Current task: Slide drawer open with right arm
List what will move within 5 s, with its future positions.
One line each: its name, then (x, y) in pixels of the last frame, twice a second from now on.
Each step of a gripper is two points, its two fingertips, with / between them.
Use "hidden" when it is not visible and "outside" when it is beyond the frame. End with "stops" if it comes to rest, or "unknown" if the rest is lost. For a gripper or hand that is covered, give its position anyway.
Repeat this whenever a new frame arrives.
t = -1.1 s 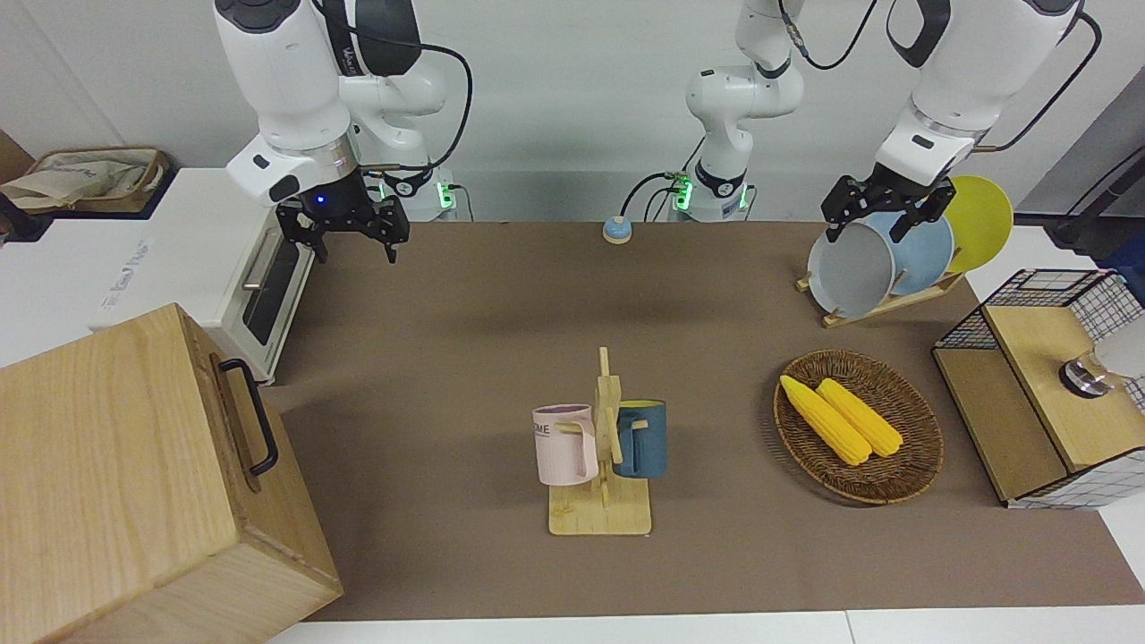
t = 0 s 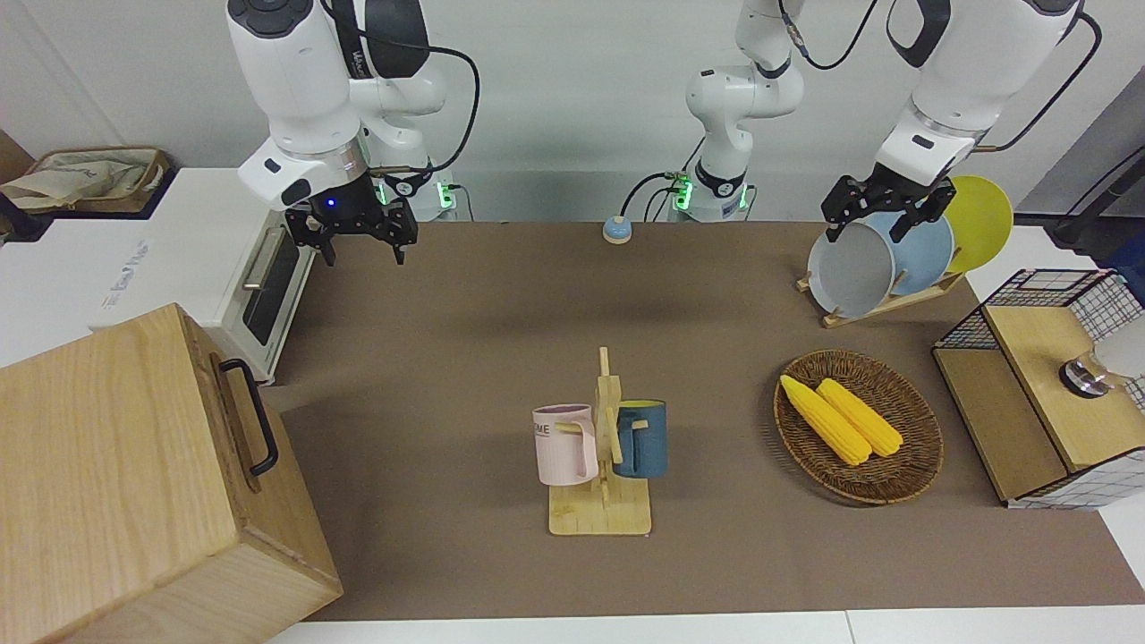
wooden drawer with black handle: (168, 472) (168, 472) (168, 472) (168, 472) (168, 472) (168, 472) (168, 472) (168, 472) (168, 472) (168, 472) (228, 447)
left gripper: (331, 265)/(401, 263) (334, 265)/(404, 264) (331, 275)/(400, 284) (320, 287)/(382, 304) (297, 301)/(350, 326) (284, 326)/(329, 355) (274, 341)/(314, 371) (238, 383)/(273, 410) (236, 390)/(259, 410) (234, 397)/(246, 410) (305, 370)/(314, 381)

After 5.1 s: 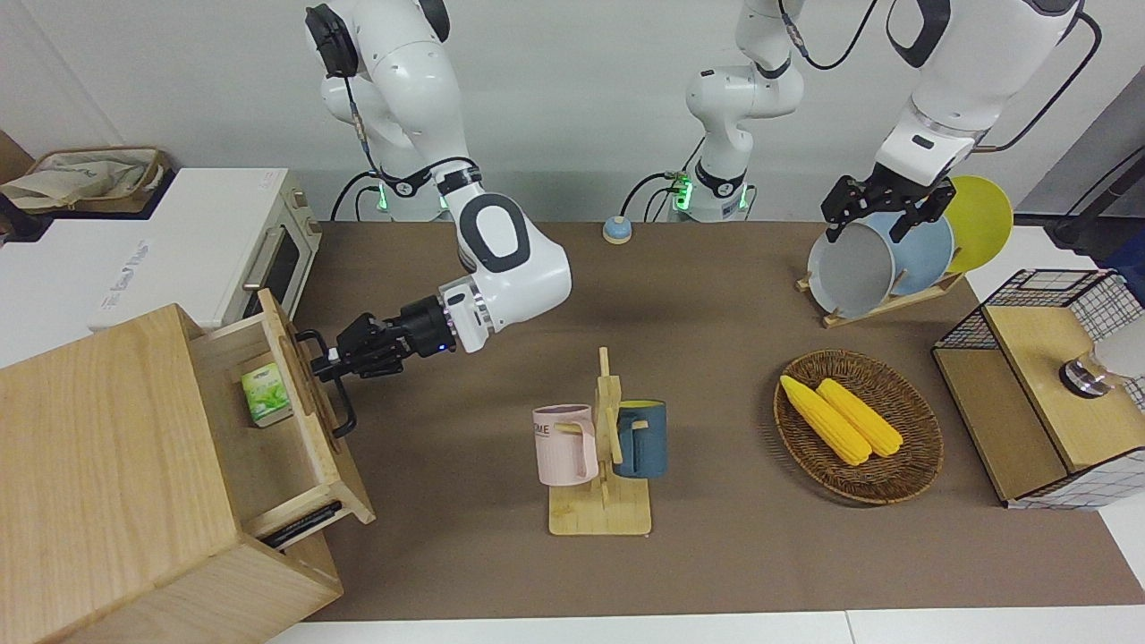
wooden drawer with black handle: (236, 444) (293, 419) (319, 406) (325, 402) stops
small green packet: (267, 394) (334, 365) (365, 352) (371, 348) stops
left gripper: (315, 367)/(324, 377) (379, 340)/(387, 351) (409, 327)/(417, 338) (420, 323)/(427, 335) (429, 318)/(437, 333) (435, 306)/(449, 336) (439, 303)/(455, 334) (467, 284)/(500, 313) (447, 273)/(494, 296) (423, 263)/(485, 280) (406, 256)/(478, 268)

